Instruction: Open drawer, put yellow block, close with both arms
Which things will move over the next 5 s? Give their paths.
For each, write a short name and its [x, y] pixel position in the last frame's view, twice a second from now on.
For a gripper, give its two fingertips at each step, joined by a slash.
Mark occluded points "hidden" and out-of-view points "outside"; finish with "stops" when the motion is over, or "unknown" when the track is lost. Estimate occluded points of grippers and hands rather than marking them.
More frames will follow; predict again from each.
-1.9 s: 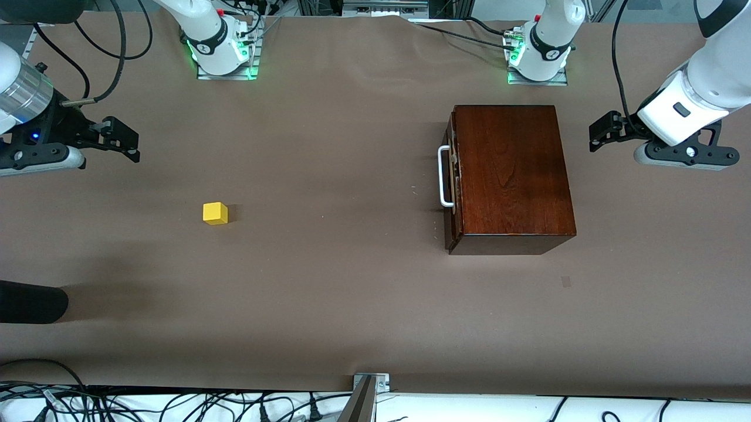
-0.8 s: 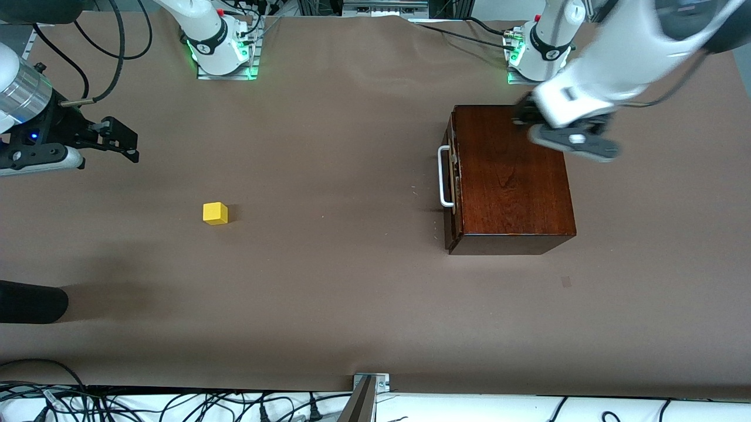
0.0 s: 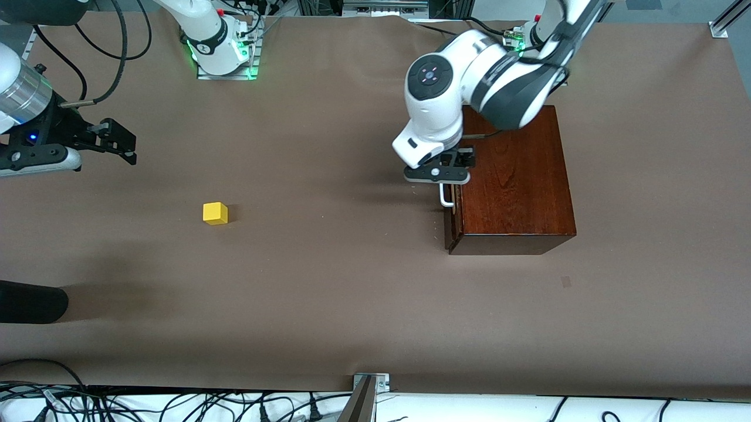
yellow block: [215, 213] [215, 213] [215, 213] [215, 213] [215, 213] [215, 213] [215, 213] [215, 213] [216, 213] [208, 216] [180, 200]
wooden drawer with white handle: [499, 178] [499, 178] [499, 178] [499, 178] [498, 178] [489, 178] [481, 178] [476, 178] [476, 178] [462, 178] [452, 178]
robot's left gripper: [424, 165]/[461, 167] [419, 175]/[454, 174] [411, 170]/[444, 168] [417, 170]/[450, 168] [412, 170]/[444, 168] [403, 168]/[434, 165] [370, 167]/[402, 167] [376, 169]/[410, 166] [393, 175]/[424, 171] [373, 179]/[405, 176] [364, 174]/[396, 171]
robot's right gripper: [82, 167]/[133, 161] [97, 174]/[144, 169] [98, 181]/[143, 176] [102, 187]/[147, 182] [128, 196]/[169, 191] [166, 210]/[202, 206] [192, 210]/[224, 207] [200, 211]/[230, 209] [208, 214]/[228, 212] [203, 218]/[221, 216] [173, 199]/[194, 196]

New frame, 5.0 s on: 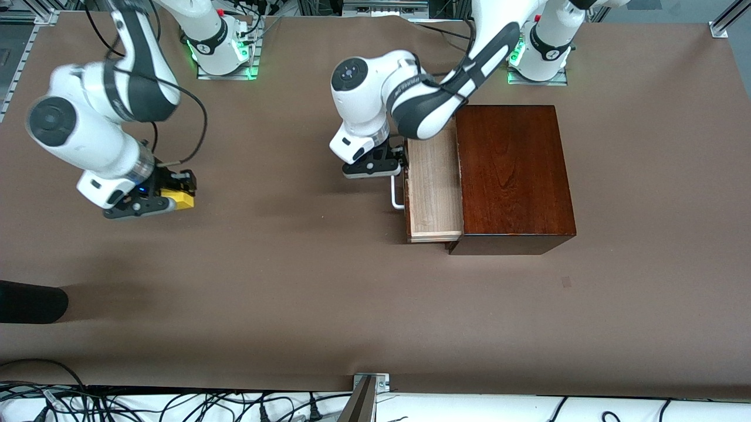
yellow block: [177, 198] [193, 193] [209, 189] [246, 182] [342, 167] [398, 151] [431, 139] [430, 154] [426, 161] stops
robot's left gripper: [365, 172]/[398, 170] [397, 150]/[436, 149] [507, 161]/[553, 165] [596, 152]/[645, 159] [606, 148]/[654, 153] stops
robot's right gripper: [171, 197]/[192, 194] [145, 186]/[168, 183] [153, 187]/[176, 182] [238, 188]/[259, 179] [337, 173]/[352, 158] [402, 147]/[411, 131] [424, 150]/[427, 134] [427, 164]/[427, 148] [421, 171]/[421, 155] [418, 177]/[418, 161] [417, 183]/[418, 156]

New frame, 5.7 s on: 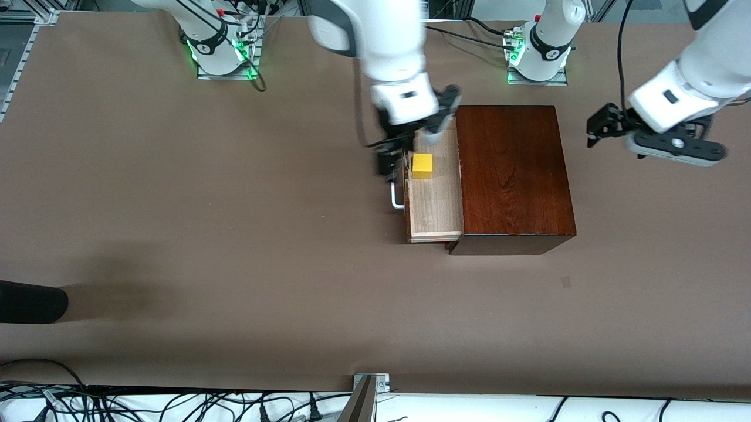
wooden drawer with white handle: [452, 178] [452, 178] [452, 178] [452, 178] [456, 178] [474, 178] [490, 178] [498, 178] stops
robot's left gripper: [594, 142]/[641, 152] [499, 115]/[532, 142] [400, 122]/[417, 157] [380, 157]/[379, 190] [389, 156]/[385, 186] [417, 153]/[415, 185] [435, 154]/[434, 186] [438, 158]/[439, 190] [440, 154]/[443, 191] [542, 167]/[564, 207] [584, 159]/[628, 180]
robot's right gripper: [394, 181]/[411, 152] [218, 212]/[264, 184] [113, 193]/[159, 177] [109, 171]/[153, 161] [102, 163]/[148, 155] [99, 157]/[145, 150] [101, 153]/[146, 146] [99, 153]/[145, 146] [98, 157]/[143, 149] stops

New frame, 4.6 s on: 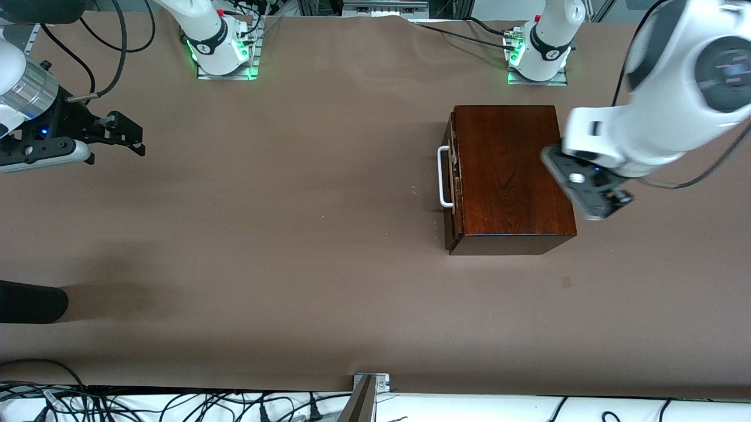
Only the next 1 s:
robot's left gripper: [560, 168]/[589, 206] [591, 156]/[637, 172] [613, 156]/[661, 159]

